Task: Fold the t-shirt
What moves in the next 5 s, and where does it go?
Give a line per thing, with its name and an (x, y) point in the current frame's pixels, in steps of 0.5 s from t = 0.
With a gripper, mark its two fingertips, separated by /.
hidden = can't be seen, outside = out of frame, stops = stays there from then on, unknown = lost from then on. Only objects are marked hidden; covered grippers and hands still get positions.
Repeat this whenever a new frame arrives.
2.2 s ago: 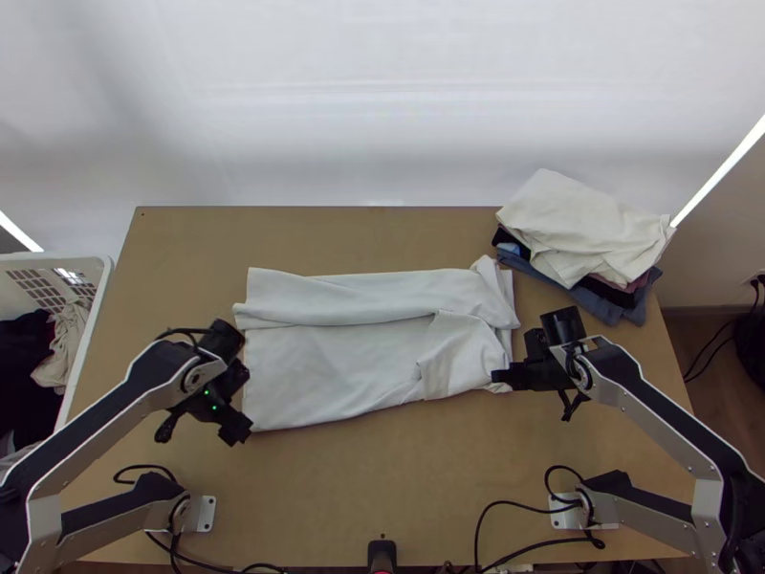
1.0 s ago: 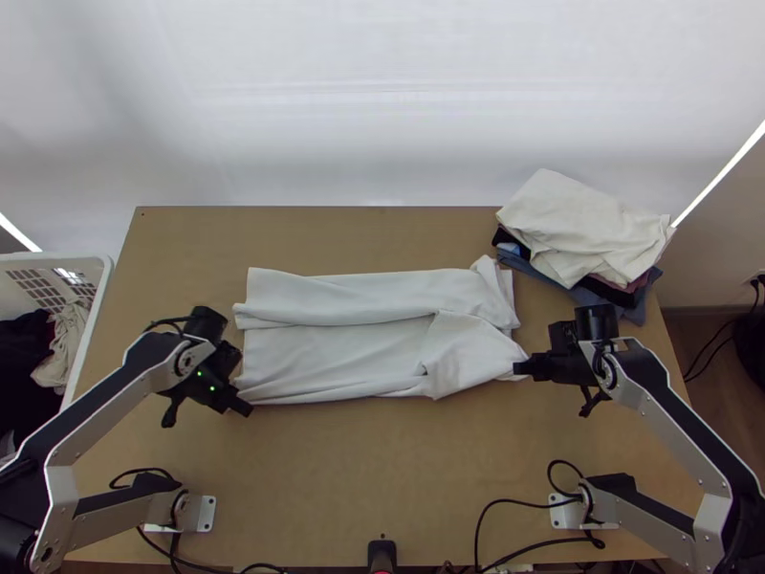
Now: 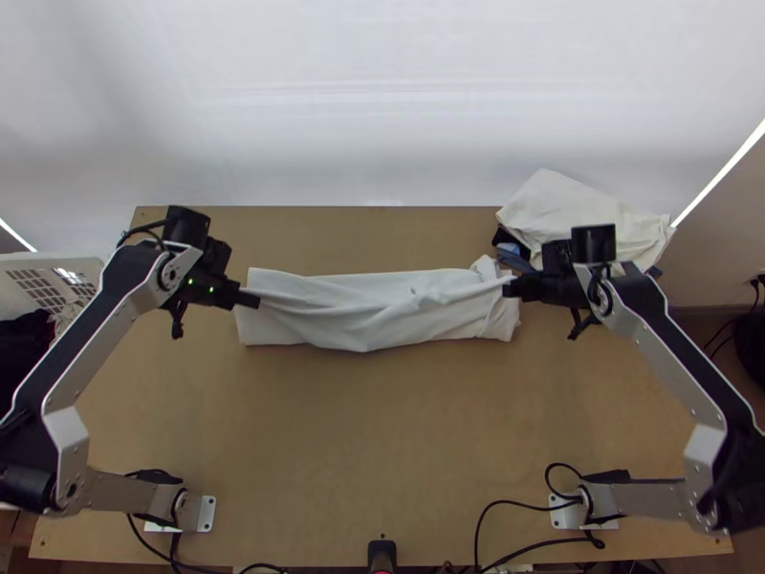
white t-shirt: (380, 307) (380, 302) (380, 302) (380, 303) (380, 303) (370, 303) (314, 307) (320, 304) (357, 299) (369, 300) (368, 300)
robot's left gripper: (235, 295)/(235, 295) (239, 280)/(239, 280) (225, 269)/(225, 269) (224, 305)/(224, 305) (244, 310)/(244, 310) (279, 315)/(279, 315) (196, 314)/(196, 314) (257, 280)/(257, 280) (362, 283)/(362, 283) (427, 282)/(427, 282) (366, 230)/(366, 230)
robot's right gripper: (513, 279)/(513, 279) (505, 261)/(505, 261) (534, 223)/(534, 223) (543, 243)/(543, 243) (547, 230)/(547, 230) (554, 220)/(554, 220) (551, 226)/(551, 226) (545, 237)/(545, 237) (543, 250)/(543, 250) (526, 269)/(526, 269) (450, 303)/(450, 303)

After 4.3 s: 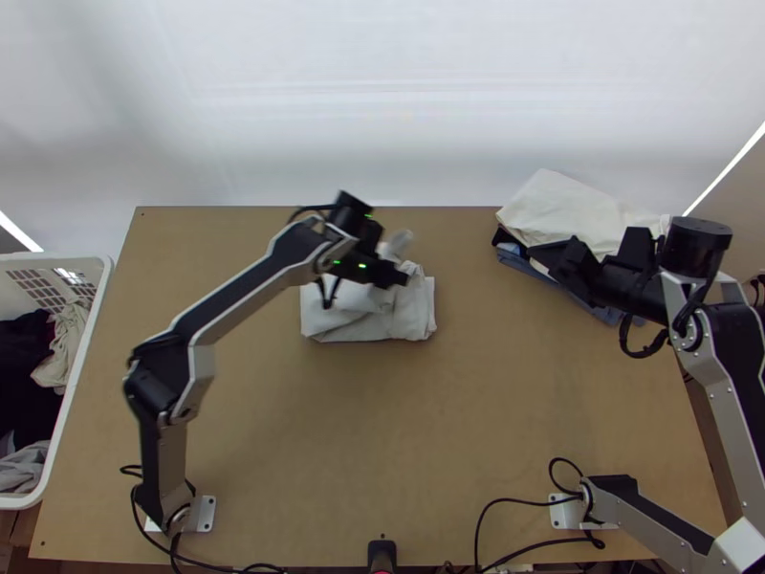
white t-shirt: (369, 300) (368, 300) (367, 300) (367, 300) (355, 306) (418, 251) (508, 176) (558, 183) (577, 208) (582, 217) (580, 216)
robot's left gripper: (402, 280)/(402, 280) (402, 263)/(402, 263) (283, 194)/(283, 194) (183, 192)/(183, 192) (150, 193)/(150, 193) (137, 195)/(137, 195) (137, 195)/(137, 195) (137, 195)/(137, 195) (136, 193)/(136, 193) (129, 193)/(129, 193) (106, 179)/(106, 179)
robot's right gripper: (537, 257)/(537, 257) (480, 290)/(480, 290) (431, 289)/(431, 289) (426, 290)/(426, 290) (390, 296)/(390, 296) (427, 241)/(427, 241) (529, 141)/(529, 141) (580, 149)/(580, 149) (624, 184)/(624, 184) (734, 162)/(734, 162) (637, 171)/(637, 171)

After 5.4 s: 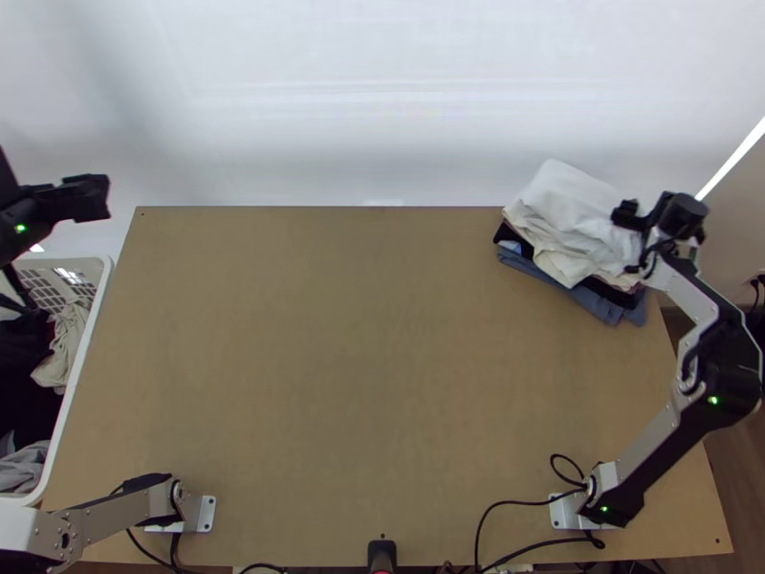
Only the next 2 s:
robot's left gripper: (79, 178)/(79, 178) (37, 192)/(37, 192) outside (84, 335)/(84, 335) (122, 349)/(122, 349)
robot's right gripper: (662, 197)/(662, 197) (741, 111)/(741, 111) (713, 264)/(713, 264) (624, 341)/(624, 341) (601, 350)/(601, 350)

